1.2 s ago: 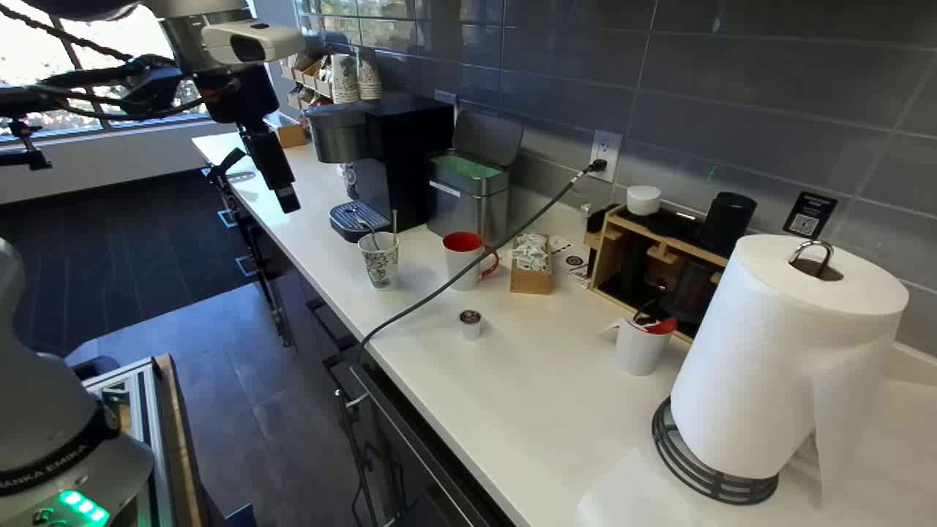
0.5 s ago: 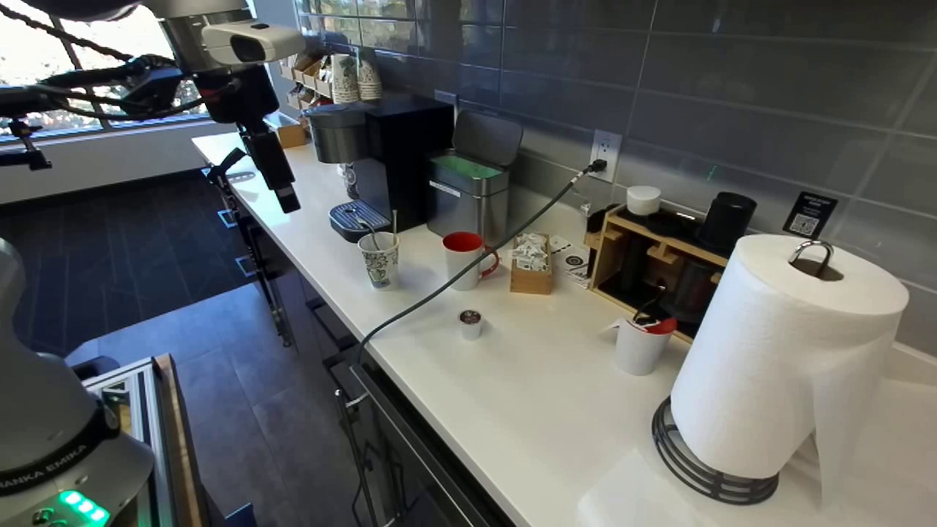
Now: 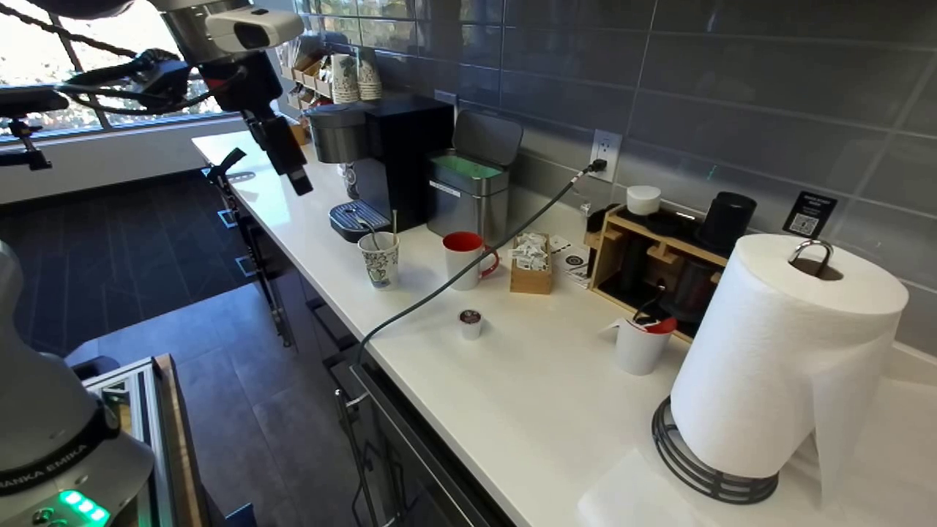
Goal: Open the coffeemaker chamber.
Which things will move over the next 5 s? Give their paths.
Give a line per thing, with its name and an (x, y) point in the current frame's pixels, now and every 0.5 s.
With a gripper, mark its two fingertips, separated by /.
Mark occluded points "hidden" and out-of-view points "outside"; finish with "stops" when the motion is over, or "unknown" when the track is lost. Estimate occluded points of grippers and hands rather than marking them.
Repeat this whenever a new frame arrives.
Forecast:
gripper: (308, 192)/(288, 174) (316, 112)/(284, 105) (301, 78)/(265, 85) (301, 71)/(266, 85) (294, 55)/(260, 72) (275, 57)/(246, 82) (289, 74)/(266, 103) (310, 65)/(291, 97) (303, 66)/(285, 98) (304, 67)/(284, 99) (302, 75)/(286, 108)

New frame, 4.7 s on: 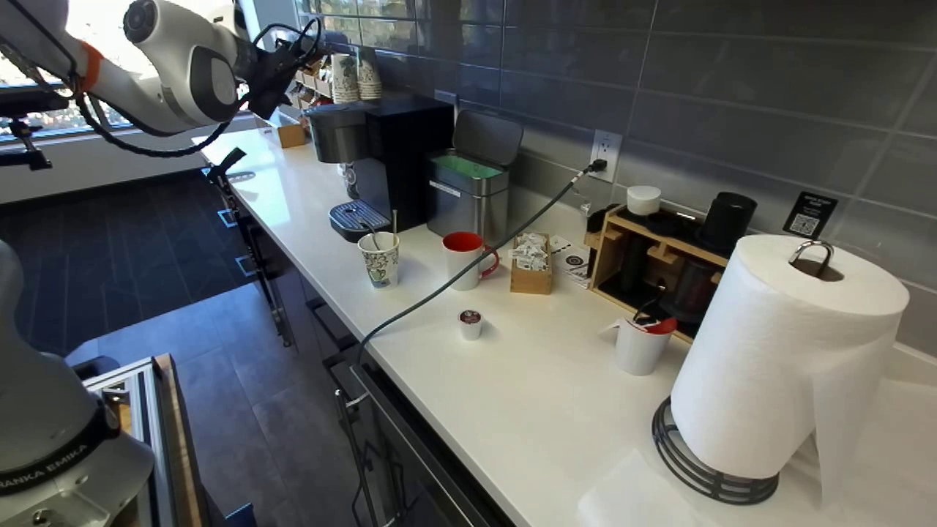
coffeemaker lid: (338, 113) (338, 113) (338, 113) (338, 113) (338, 113) (338, 113) (338, 112) (339, 103) (350, 91) (359, 82) (359, 82)
gripper: (307, 69)/(289, 101) (291, 80)/(276, 114) (293, 84)/(281, 118) (302, 85)/(292, 119) (308, 90)/(299, 124) (321, 93)/(311, 127) (322, 85)/(312, 119) (327, 54)/(319, 91) (321, 41)/(315, 79) (326, 54)/(316, 90) (326, 107)/(307, 137)

